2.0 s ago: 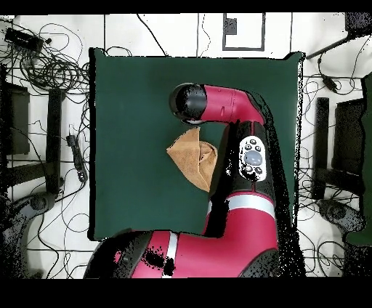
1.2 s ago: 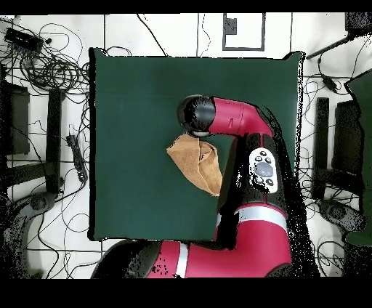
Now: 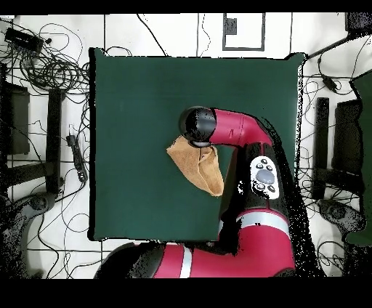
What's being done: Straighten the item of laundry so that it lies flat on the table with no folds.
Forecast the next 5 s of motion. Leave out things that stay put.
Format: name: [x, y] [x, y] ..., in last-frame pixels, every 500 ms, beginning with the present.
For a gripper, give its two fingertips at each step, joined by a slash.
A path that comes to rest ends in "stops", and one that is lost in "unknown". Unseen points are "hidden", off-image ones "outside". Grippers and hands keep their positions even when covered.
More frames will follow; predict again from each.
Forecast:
gripper: [197, 128]/[208, 128] [196, 132]/[207, 132] [195, 134]/[207, 134] [195, 134]/[206, 134] [195, 134]/[206, 134] [195, 133]/[206, 132] [194, 134]/[205, 134] [194, 134]/[205, 134] [194, 134]/[205, 134] [194, 134]/[205, 134] [192, 139]/[203, 139]

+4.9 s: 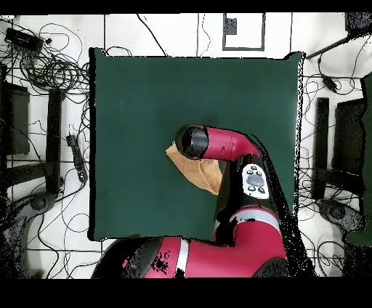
gripper: [193, 136]/[204, 136] [191, 145]/[202, 145] [190, 148]/[201, 148] [190, 148]/[201, 148] [190, 148]/[201, 148] [193, 148]/[199, 148] [196, 147]/[196, 147] stops

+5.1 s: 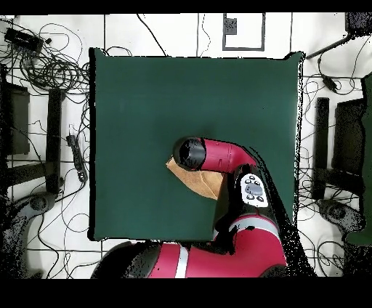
gripper: [196, 147]/[196, 147] [196, 147]/[196, 147] [195, 147]/[197, 147] [191, 147]/[201, 147] [191, 147]/[201, 147] [191, 147]/[201, 147] [191, 147]/[201, 147] [191, 147]/[202, 147] [191, 145]/[202, 145] [192, 142]/[203, 142] [193, 140]/[204, 140]

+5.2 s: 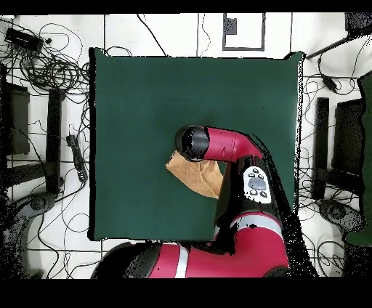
gripper: [193, 140]/[204, 140] [193, 140]/[204, 140] [193, 140]/[204, 140] [195, 135]/[206, 135] [195, 132]/[207, 132] [195, 132]/[207, 132] [195, 132]/[207, 132] [195, 133]/[207, 133] [195, 133]/[207, 132] [197, 124]/[209, 124] [199, 110]/[211, 110]

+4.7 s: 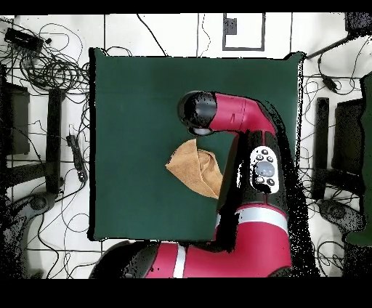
gripper: [198, 117]/[210, 117] [199, 106]/[211, 106] [199, 105]/[212, 105] [199, 108]/[211, 108] [201, 106]/[214, 106] [204, 110]/[218, 110] [206, 117]/[219, 118] [204, 128]/[217, 128] [207, 129]/[221, 130] [220, 130]/[234, 132] [221, 131]/[235, 132]

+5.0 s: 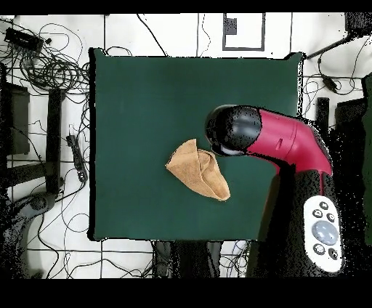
gripper: [221, 130]/[235, 132] [224, 128]/[237, 130] [265, 103]/[278, 106] [285, 98]/[297, 101] [271, 94]/[281, 97] [249, 87]/[260, 89] [234, 78]/[245, 79] [241, 75]/[253, 76] [243, 71]/[255, 72] [228, 68]/[240, 69] [214, 67]/[226, 67]

